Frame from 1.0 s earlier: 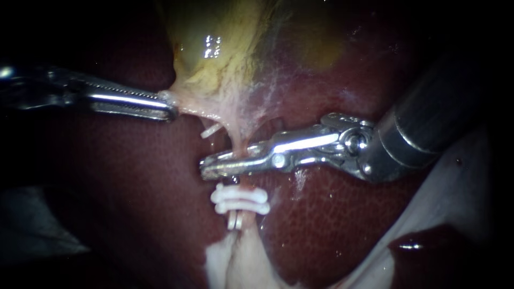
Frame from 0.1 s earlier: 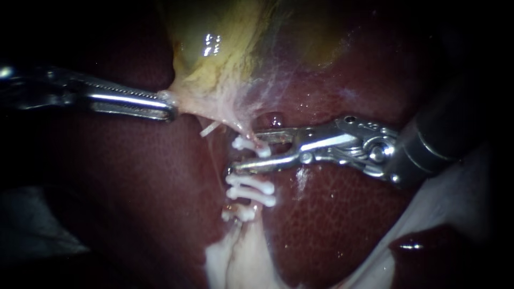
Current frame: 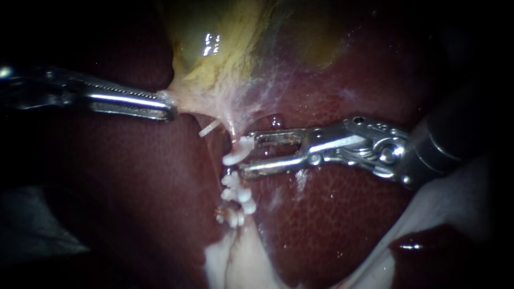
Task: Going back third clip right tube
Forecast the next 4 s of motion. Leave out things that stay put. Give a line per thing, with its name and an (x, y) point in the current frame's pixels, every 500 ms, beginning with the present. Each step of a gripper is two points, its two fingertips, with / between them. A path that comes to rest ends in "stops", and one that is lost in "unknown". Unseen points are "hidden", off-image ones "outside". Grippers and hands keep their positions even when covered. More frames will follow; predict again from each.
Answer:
white surgical clip: (239, 151) (228, 150) (233, 154) (226, 155) (228, 151) (230, 151) (229, 151) (235, 153) (243, 155)
thin pink tissue tube: (239, 170) (229, 170) (241, 170) (239, 171) (241, 170) (243, 170) (240, 171) (245, 172) (251, 173)
left gripper: (173, 99)/(173, 113) (173, 99)/(172, 113) (173, 99)/(172, 114) (174, 100)/(173, 115) (174, 100)/(173, 115) (172, 100)/(172, 115) (174, 101)/(173, 115) (186, 102)/(185, 116) (199, 102)/(198, 116)
right gripper: (247, 138)/(241, 172) (247, 141)/(240, 175) (230, 142)/(223, 178) (216, 145)/(209, 183) (226, 138)/(219, 173) (254, 143)/(248, 178) (299, 136)/(299, 184) (312, 136)/(314, 184) (313, 136)/(316, 185)

